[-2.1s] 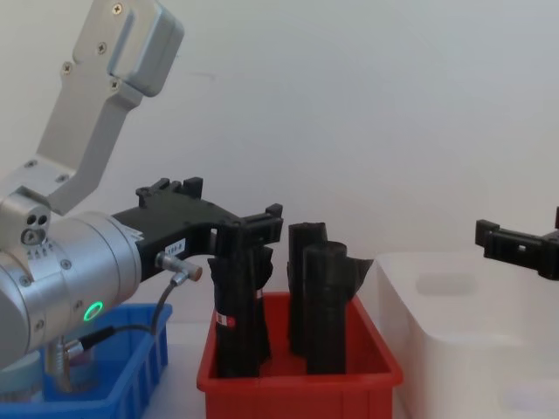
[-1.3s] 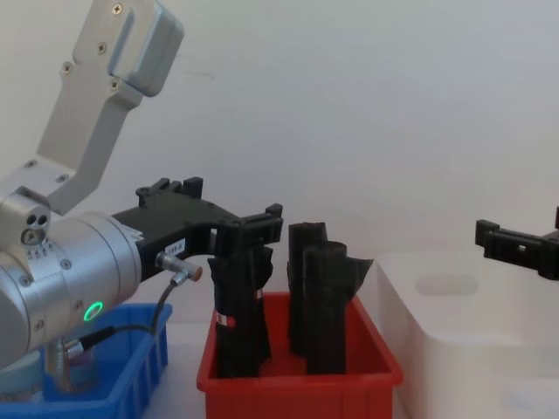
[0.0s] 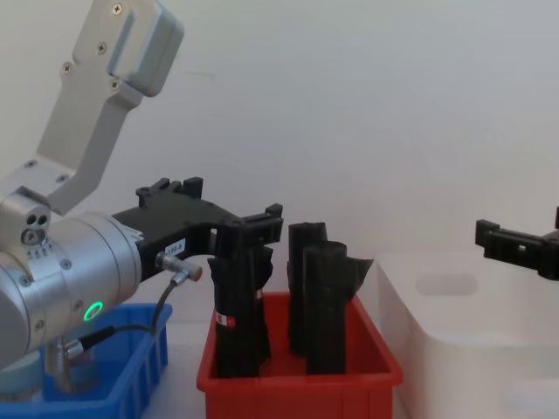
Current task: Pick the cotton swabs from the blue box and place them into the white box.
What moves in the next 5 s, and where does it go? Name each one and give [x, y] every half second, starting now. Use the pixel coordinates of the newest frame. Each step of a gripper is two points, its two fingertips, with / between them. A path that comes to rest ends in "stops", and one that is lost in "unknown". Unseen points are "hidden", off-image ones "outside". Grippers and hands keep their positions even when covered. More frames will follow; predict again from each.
right gripper: [480, 234]/[557, 219] [480, 234]/[557, 219] [480, 234]/[557, 219] [480, 234]/[557, 219] [480, 234]/[557, 219] [480, 234]/[557, 219] [480, 234]/[557, 219] [479, 232]/[557, 217] [461, 231]/[539, 211] [423, 239]/[494, 214] [375, 251]/[442, 225]

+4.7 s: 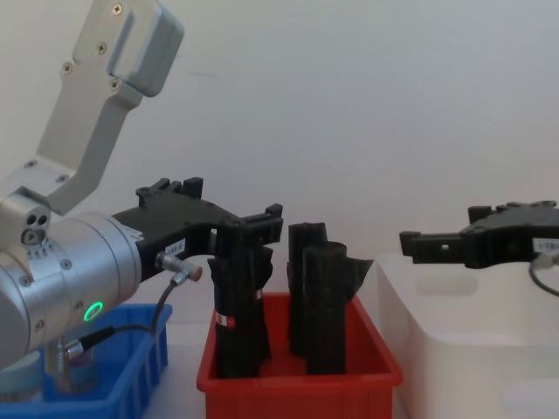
black bag roll: [326, 316] [326, 316] [326, 316] [326, 316] [326, 316] [324, 316] [322, 315] [319, 310] [323, 270] [349, 196] [413, 161]
right gripper: [405, 244]/[473, 218] [354, 255]/[422, 230] [324, 267]/[389, 242] [303, 278]/[365, 251] [296, 286]/[355, 260] [291, 292]/[347, 266] [288, 295]/[337, 273] [294, 285]/[327, 271] [299, 244]/[333, 231] [326, 171]/[362, 162] [390, 135]/[427, 132]

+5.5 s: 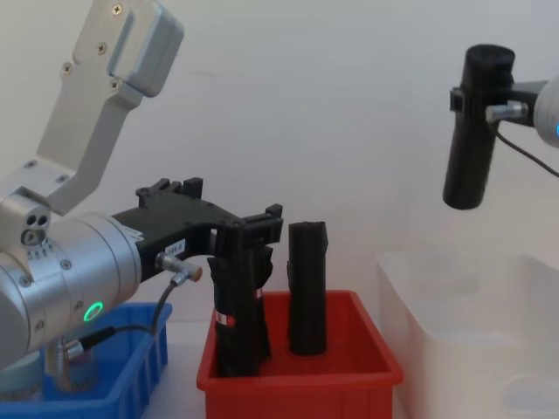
black bag roll: [477, 127] [457, 211] [438, 296] [476, 362] [489, 379] stops
left gripper: [276, 223]/[195, 189] [272, 220]/[191, 186] [268, 217]/[187, 183] [212, 205]/[127, 169] [121, 230]/[29, 197] [83, 286]/[4, 258] [65, 336]/[0, 310] [68, 336]/[0, 308] [69, 333]/[0, 305] [47, 326]/[0, 299] [42, 332]/[0, 306]
right gripper: [454, 100]/[492, 101] [435, 146]/[479, 145] [416, 193]/[466, 189] [410, 208]/[462, 203] stops

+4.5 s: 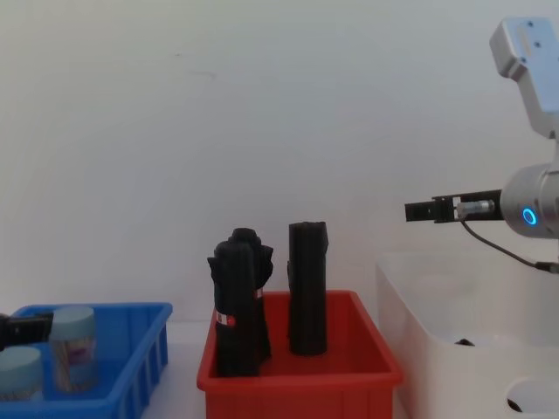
cotton swab jar with blue lid: [19, 394] [19, 394] [19, 394] [19, 394] [19, 394] [19, 394] [19, 394] [21, 394] [23, 394] [25, 365] [31, 280]
left gripper: [47, 326]/[0, 299] [42, 332]/[0, 306] [45, 340]/[0, 316] [48, 349]/[0, 327] [51, 362]/[0, 341] [53, 371]/[0, 351] [54, 373]/[0, 355] [51, 371]/[4, 359] [50, 371]/[9, 361] [51, 339]/[11, 329] [53, 250]/[13, 246]

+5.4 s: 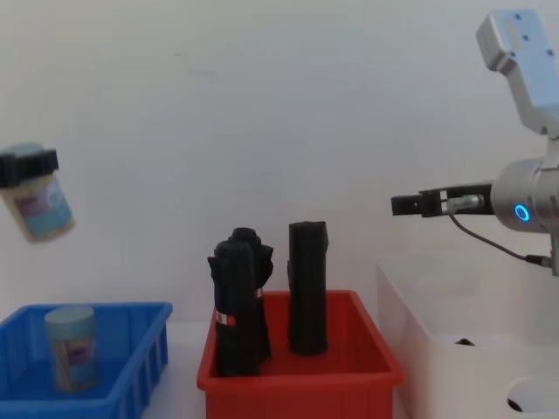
cotton swab jar with blue lid: [36, 192] [61, 113] [87, 98] [121, 98] [153, 99] [181, 102] [202, 111] [218, 124] [225, 134] [227, 138] [233, 138]
left gripper: [53, 160]/[13, 162] [72, 76]/[33, 84] [99, 59]/[58, 69] [133, 59]/[93, 69] [166, 59]/[128, 68] [194, 62]/[157, 71] [216, 72]/[181, 79] [233, 86]/[200, 93] [241, 97]/[208, 103] [243, 99]/[210, 106] [246, 99]/[208, 107]
right gripper: [395, 206]/[449, 198] [350, 185]/[412, 171] [306, 173]/[367, 152] [267, 183]/[325, 151] [235, 192]/[292, 153] [215, 195]/[272, 154] [206, 195]/[263, 153] [199, 188]/[257, 148] [195, 187]/[254, 147] [200, 185]/[244, 155] [208, 184]/[248, 157]

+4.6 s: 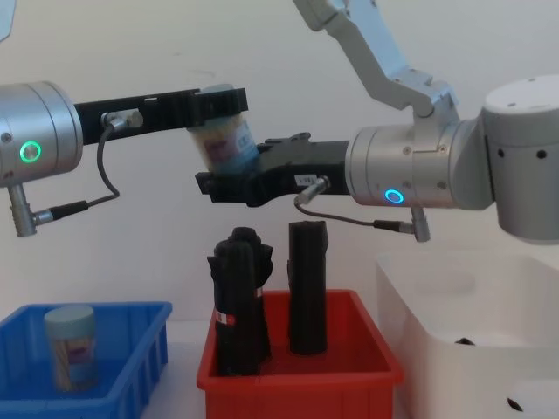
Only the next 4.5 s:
cotton swab jar with blue lid: [227, 138] [234, 139] [242, 139] [249, 140] [317, 145] [385, 159] [442, 203] [462, 253] [482, 303] [493, 333]
right gripper: [201, 184]/[242, 157] [209, 184]/[250, 157] [218, 184]/[258, 157] [226, 183]/[266, 157] [293, 186]/[334, 163] [359, 195]/[401, 178] [411, 229]/[453, 221] [420, 243]/[464, 237] [429, 256]/[475, 254] [434, 264]/[482, 264]

